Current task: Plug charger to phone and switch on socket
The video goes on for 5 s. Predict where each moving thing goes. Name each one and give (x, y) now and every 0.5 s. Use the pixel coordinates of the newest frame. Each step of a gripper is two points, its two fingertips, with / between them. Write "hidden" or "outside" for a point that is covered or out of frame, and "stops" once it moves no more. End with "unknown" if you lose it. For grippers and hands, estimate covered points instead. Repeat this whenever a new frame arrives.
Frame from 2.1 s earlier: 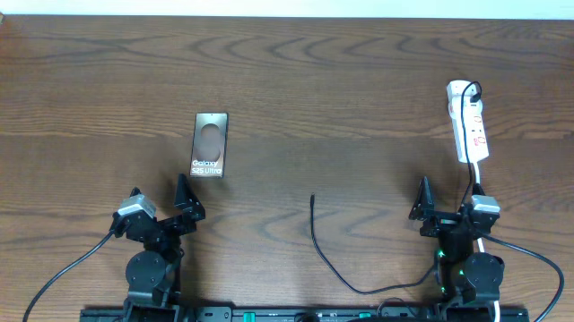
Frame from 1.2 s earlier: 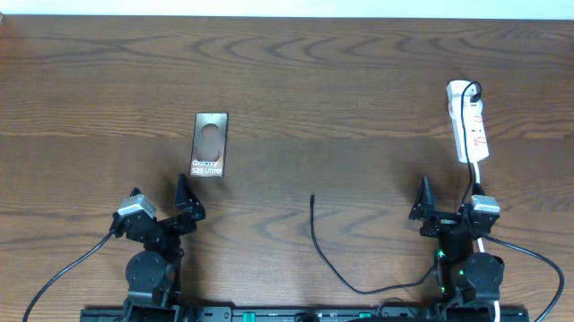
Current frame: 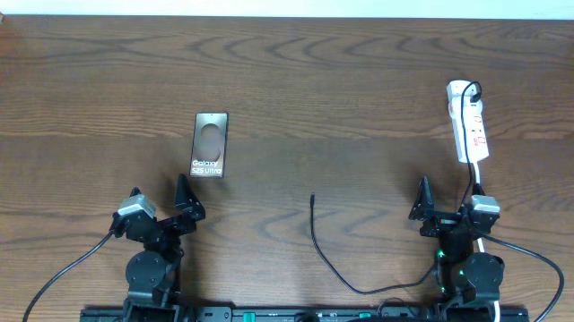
robot's left gripper: (139, 190)/(181, 178) (139, 190)/(181, 178) (137, 190)/(182, 178) (123, 134)/(176, 123) (130, 75)/(185, 70) (142, 85)/(193, 83) (158, 100)/(208, 99) (174, 123)/(218, 123) (181, 143)/(223, 143) (186, 141)/(226, 141) (188, 147)/(228, 147)

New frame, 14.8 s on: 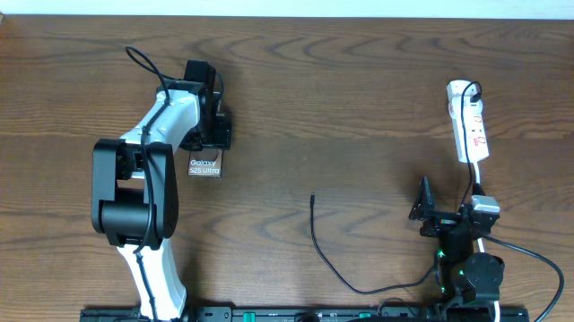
Galaxy S25 Ultra phone: (207, 145) (207, 145) (207, 145) (207, 145) (207, 145) (205, 140) (206, 123) (226, 122) (225, 117) (224, 112) (224, 111)
robot's left gripper: (195, 144)/(223, 146) (195, 144)/(222, 146) (195, 144)/(222, 146) (195, 144)/(222, 146) (195, 144)/(222, 146) (193, 138)/(221, 139) (192, 122)/(222, 122) (220, 127)/(244, 113) (222, 122)/(229, 93) stops

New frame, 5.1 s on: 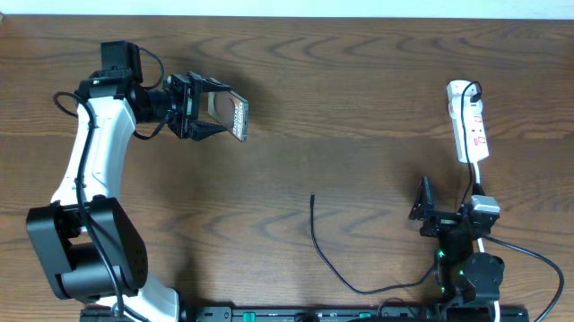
Galaxy S25 Ultra phone: (224, 111) (224, 111) (225, 109) (227, 108) (227, 113) (227, 121) (240, 122) (239, 121) (244, 122) (249, 122) (250, 122)
robot's left gripper: (225, 122)/(229, 90) (225, 122)/(229, 90) (226, 122)/(229, 89) (229, 121)/(230, 88) (222, 123)/(225, 91) (220, 132)/(227, 101) (234, 134)/(240, 103) (234, 134)/(239, 103) (241, 136)/(246, 105) stops
robot's right gripper: (426, 179)/(473, 185) (424, 179)/(472, 185) (418, 181)/(465, 183) (425, 174)/(475, 177) (385, 102)/(426, 99) (350, 77)/(367, 88) (306, 97)/(317, 107) (270, 114)/(278, 118) (268, 115)/(276, 118) (265, 118)/(274, 121) (261, 121)/(270, 123)

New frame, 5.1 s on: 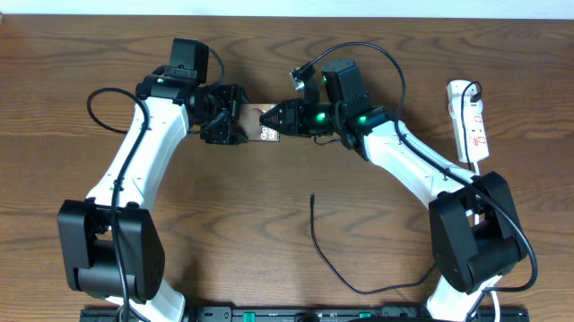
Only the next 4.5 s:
Galaxy S25 Ultra phone: (250, 122) (258, 123) (259, 123) (262, 125) (262, 125) (262, 125) (261, 125) (262, 125) (263, 126) (279, 119)
robot's left gripper: (246, 136)/(249, 105) (253, 137)/(257, 106) (255, 138)/(259, 107) (257, 138)/(262, 107) (257, 138)/(262, 107) (258, 138)/(262, 107) (258, 138)/(262, 107) (258, 138)/(262, 107) (259, 141)/(265, 101) (258, 140)/(265, 99)
robot's right gripper: (261, 120)/(271, 122) (263, 120)/(271, 122) (260, 124)/(267, 125) (260, 124)/(266, 125) (262, 125)/(266, 125) (264, 125)/(266, 125) (264, 125)/(265, 125) (264, 125)/(265, 125) (266, 125)/(267, 125) (281, 119)/(281, 119)

